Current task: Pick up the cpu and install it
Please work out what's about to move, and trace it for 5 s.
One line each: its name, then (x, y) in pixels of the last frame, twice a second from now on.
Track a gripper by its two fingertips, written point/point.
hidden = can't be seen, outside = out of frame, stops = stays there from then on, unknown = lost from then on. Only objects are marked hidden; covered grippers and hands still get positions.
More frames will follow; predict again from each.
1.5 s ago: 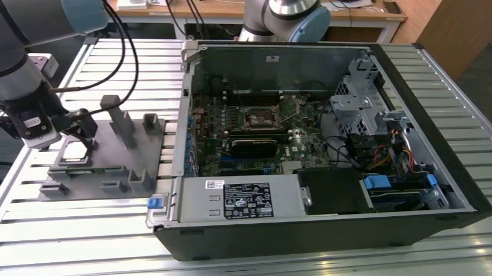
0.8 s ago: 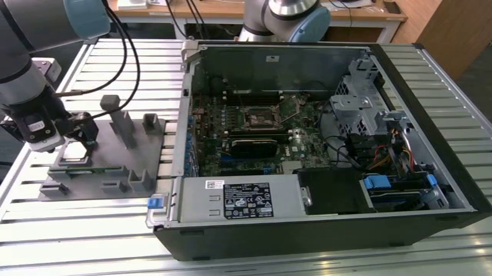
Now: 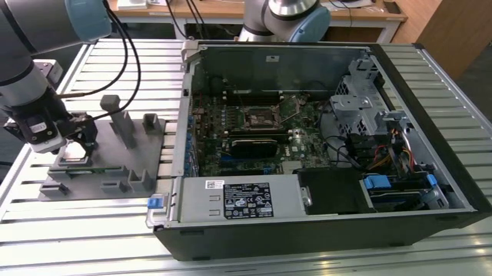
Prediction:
silver square CPU: (75, 152) (75, 152) (75, 152) (75, 152) (75, 152) (75, 152) (75, 152) (75, 152) (74, 150) (70, 147) (65, 141)
gripper: (91, 152)/(59, 152) (91, 152)/(61, 152) (90, 152)/(64, 153) (91, 152)/(65, 153) (90, 152)/(65, 153) (90, 152)/(64, 153) (90, 152)/(64, 153) (88, 152)/(66, 153) (87, 151)/(65, 152) (85, 148)/(63, 149) (82, 144)/(59, 144)

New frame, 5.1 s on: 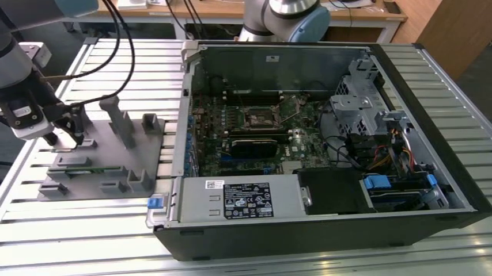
silver square CPU: (65, 140) (58, 134) (51, 126) (45, 119) (38, 111) (29, 102) (21, 91) (12, 80) (3, 68) (2, 63) (5, 60)
gripper: (81, 142)/(58, 143) (76, 136)/(52, 136) (70, 129)/(46, 129) (64, 121)/(39, 121) (58, 113)/(32, 113) (52, 104)/(24, 104) (44, 94)/(15, 94) (36, 84)/(6, 84) (28, 72)/outside (25, 67)/outside (30, 66)/outside

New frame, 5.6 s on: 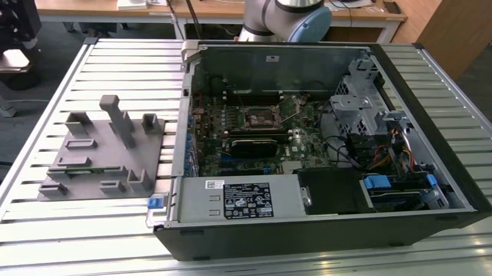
silver square CPU: (14, 60) (21, 59) (28, 59) (36, 59) (42, 59) (48, 60) (59, 60) (75, 61) (91, 61) (107, 62) (118, 62)
gripper: (40, 64)/(9, 64) (48, 64)/(16, 64) (55, 64)/(24, 64) (63, 64)/(32, 64) (67, 64)/(36, 64) (72, 64)/(41, 64) (82, 65)/(51, 64) (94, 65)/(64, 65) (107, 66)/(77, 66) (128, 67)/(99, 66) (138, 67)/(109, 67)

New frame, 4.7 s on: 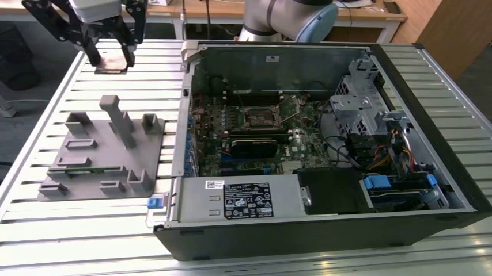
silver square CPU: (112, 62) (122, 63) (131, 63) (141, 64) (153, 64) (166, 64) (178, 64) (191, 63) (205, 63) (217, 62) (227, 62)
gripper: (132, 67)/(103, 66) (142, 67)/(112, 67) (150, 68)/(121, 67) (159, 68)/(130, 67) (170, 68)/(141, 67) (182, 69)/(153, 68) (195, 69)/(167, 68) (208, 68)/(181, 68) (222, 68)/(194, 67) (231, 67)/(205, 66) (241, 67)/(215, 66)

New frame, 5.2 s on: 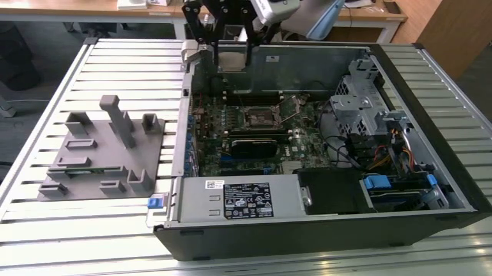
silver square CPU: (231, 61) (243, 61) (253, 60) (257, 60) stops
gripper: (245, 66)/(219, 66) (256, 65)/(231, 64) (266, 64)/(241, 64) (272, 64)/(247, 64) stops

